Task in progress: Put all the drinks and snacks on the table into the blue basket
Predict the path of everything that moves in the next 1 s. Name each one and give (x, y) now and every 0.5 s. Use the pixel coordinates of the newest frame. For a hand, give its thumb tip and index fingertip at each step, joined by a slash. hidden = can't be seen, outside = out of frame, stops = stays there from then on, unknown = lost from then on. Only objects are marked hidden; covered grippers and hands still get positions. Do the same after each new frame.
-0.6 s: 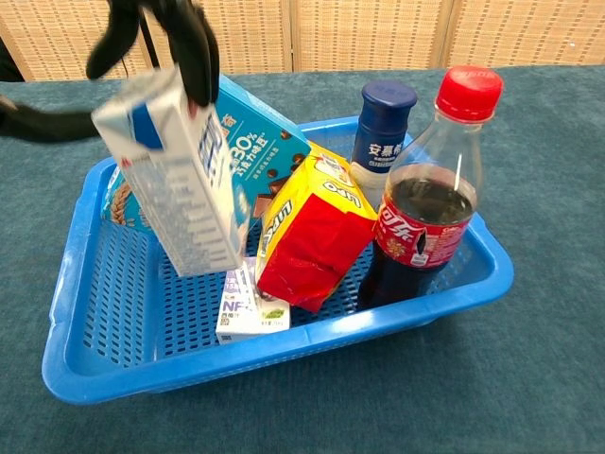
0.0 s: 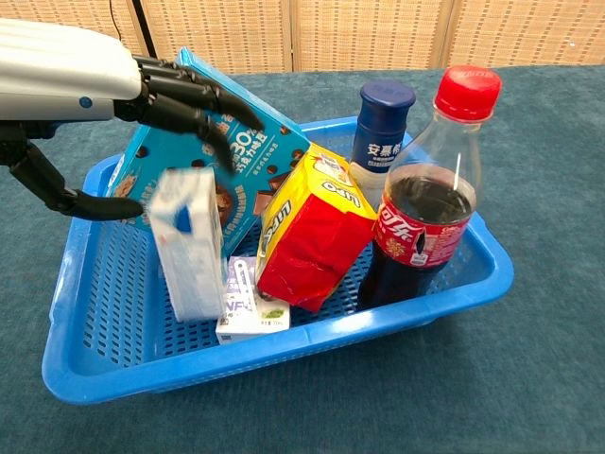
white and blue milk carton: (189, 243) (166, 305) (166, 305)
small purple and white juice carton: (253, 301) (268, 305) (268, 305)
five-fingered robot hand: (141, 208)/(232, 171) (90, 106)/(123, 0) outside

